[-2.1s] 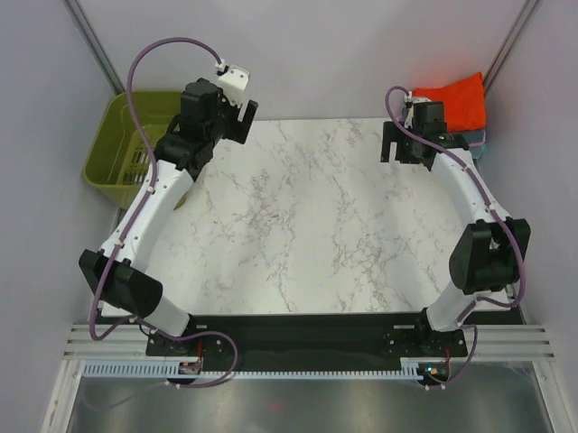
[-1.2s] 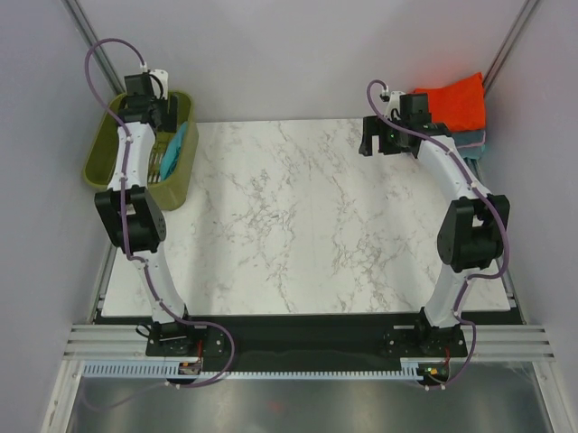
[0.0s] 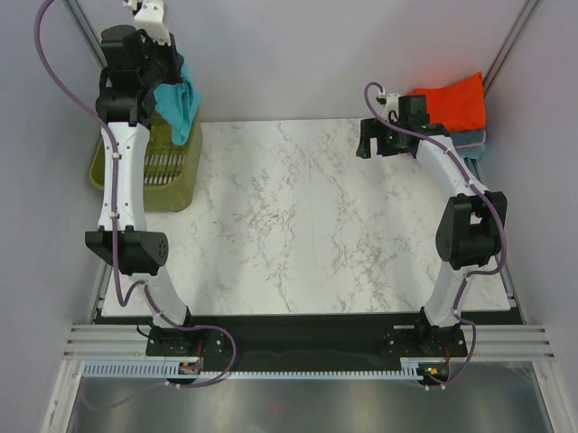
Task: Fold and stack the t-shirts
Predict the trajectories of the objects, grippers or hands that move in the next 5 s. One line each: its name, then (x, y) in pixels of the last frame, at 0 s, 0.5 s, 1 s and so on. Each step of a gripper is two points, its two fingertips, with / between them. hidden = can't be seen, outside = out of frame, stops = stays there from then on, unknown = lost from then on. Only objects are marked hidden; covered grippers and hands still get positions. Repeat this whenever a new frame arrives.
teal t-shirt: (177, 99) (321, 193) (332, 194) (332, 194) (332, 194) (334, 190) (337, 182) (349, 143) (328, 164) (335, 208) (335, 211)
robot's left gripper: (184, 59)/(184, 59) (229, 71)/(260, 83) (221, 151)/(244, 156) (205, 142)/(228, 145) (204, 133)/(227, 137) (241, 124)/(262, 128) (252, 144)/(274, 148) (229, 148)/(253, 150) (199, 135)/(225, 135) (212, 154)/(235, 154) (219, 185)/(240, 182)
robot's right gripper: (357, 154)/(382, 150) (355, 155)/(380, 151) (355, 155)/(379, 151) (355, 156)/(379, 150) (348, 162)/(371, 153) (346, 197)/(358, 190) (352, 188)/(352, 188) (350, 112)/(350, 112) (334, 102)/(334, 102) (371, 165)/(386, 153) (313, 158)/(324, 149)

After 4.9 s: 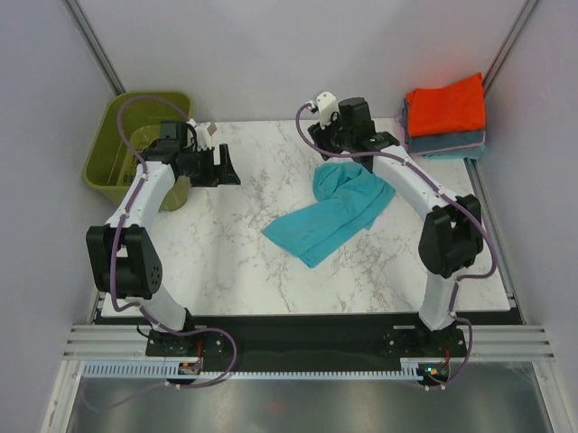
robot's right gripper: (316, 148)/(328, 138) (311, 178)/(320, 171) (307, 188)/(315, 181) (315, 183)/(320, 177) (314, 166)/(314, 166) (301, 96)/(318, 79) (303, 170)/(318, 157) (305, 169)/(320, 156) (315, 171)/(325, 163) (318, 173)/(321, 170) (318, 158)/(318, 158)

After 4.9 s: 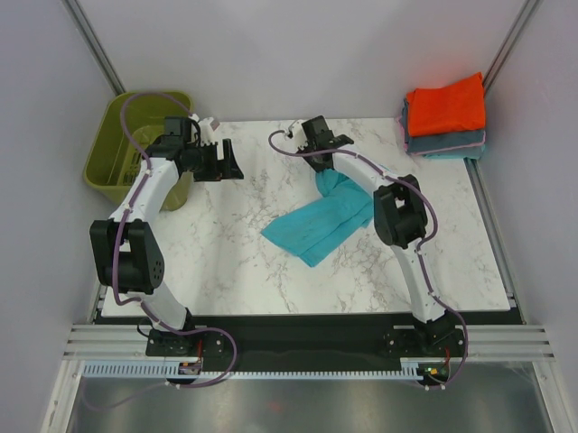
teal t-shirt: (334, 210) (302, 177) (306, 143) (332, 188) (350, 219) (350, 219) (350, 219) (350, 216) (356, 207) (359, 206) (360, 206)
robot's left gripper: (221, 178)/(243, 176) (221, 175)/(242, 173) (231, 174)/(252, 173) (241, 180)/(262, 180) (247, 196)/(268, 198) (245, 193)/(266, 196) (243, 191)/(265, 194) (246, 189)/(268, 192) (247, 188)/(269, 192) (265, 188)/(285, 192) (279, 202)/(294, 204)
robot's right gripper: (319, 165)/(319, 165) (311, 84)/(311, 84) (372, 98)/(372, 98) (357, 179)/(368, 168) (347, 236)/(349, 223) (334, 239)/(336, 223) (336, 232)/(337, 228) (338, 182)/(338, 182) (396, 152)/(396, 152) (406, 143)/(406, 143) (411, 148)/(411, 148)

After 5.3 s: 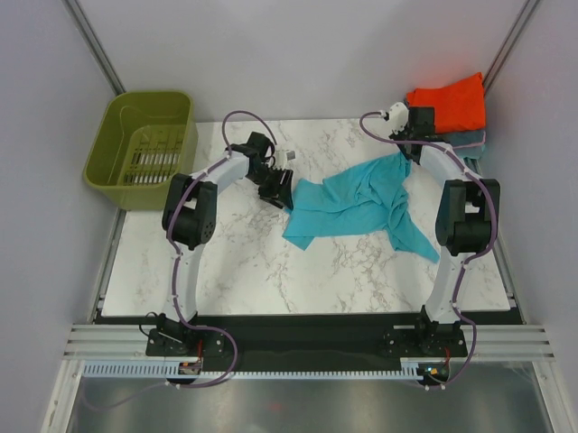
teal t-shirt: (360, 206) (359, 204) (352, 188) (339, 166) (341, 201) (332, 230) (326, 244) (326, 238) stops
robot's left gripper: (283, 207)/(293, 209) (288, 210)/(288, 210) (284, 163)/(284, 163) (254, 132)/(254, 132) (237, 148)/(237, 148) (264, 187)/(264, 187) (258, 169)/(266, 175) (253, 161)/(264, 170) (259, 173)/(268, 180) (265, 175)/(274, 183) (267, 175)/(276, 183)
robot's right gripper: (411, 148)/(411, 148) (410, 149)/(410, 149) (416, 123)/(416, 123) (453, 90)/(453, 90) (465, 134)/(465, 134) (407, 167)/(407, 167) (384, 159)/(385, 158) (396, 151)/(406, 147) (390, 207)/(395, 206) (398, 208)/(402, 208) (398, 208)/(403, 208)

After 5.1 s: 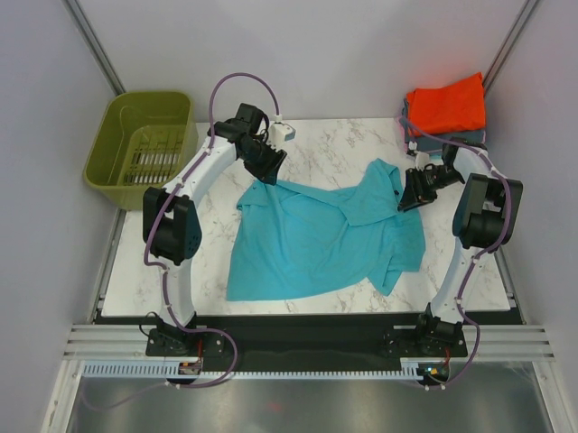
teal t-shirt: (326, 238) (326, 238) (326, 238) (326, 238) (326, 238) (326, 238) (325, 235) (323, 229) (321, 220) (338, 194) (351, 224)
robot's left gripper: (267, 176)/(276, 183) (268, 176)/(277, 184) (269, 177)/(278, 184) (260, 189)/(269, 197) (251, 193)/(259, 201) (262, 196)/(269, 204) (263, 199)/(268, 205) (265, 202)/(265, 202) (231, 152)/(231, 152) (199, 129)/(199, 129) (141, 140)/(141, 140)
robot's right gripper: (398, 208)/(403, 208) (397, 214)/(400, 215) (399, 209)/(399, 209) (398, 185)/(398, 185) (394, 182)/(394, 182) (394, 181)/(394, 181) (394, 181)/(394, 181) (394, 180)/(394, 180) (412, 144)/(412, 144) (498, 96)/(498, 96) (528, 154)/(528, 154)

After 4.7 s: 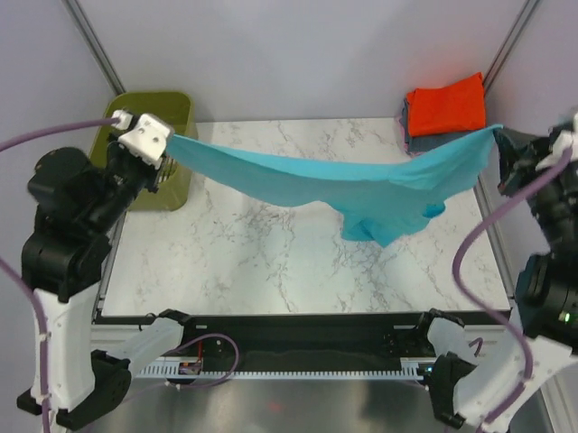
teal t-shirt: (348, 188) (352, 243) (343, 206) (316, 217) (312, 206) (306, 193) (306, 194) (307, 207) (307, 208) (310, 190) (319, 170)
robot's left gripper: (168, 135)/(168, 135) (134, 138)/(134, 138) (199, 144)/(199, 144) (227, 153)/(227, 153) (223, 140)/(223, 140) (215, 135)/(215, 135) (213, 141)/(213, 141) (212, 166)/(212, 166) (212, 170)/(212, 170) (211, 125)/(211, 125) (181, 102)/(181, 102)
robot's right gripper: (503, 125)/(503, 125) (565, 141)/(565, 141) (482, 79)/(482, 79) (382, 122)/(382, 122) (379, 119)/(379, 119) (384, 110)/(384, 110) (387, 118)/(387, 118) (392, 142)/(392, 142) (391, 159)/(391, 159) (405, 106)/(405, 106) (471, 80)/(471, 80)

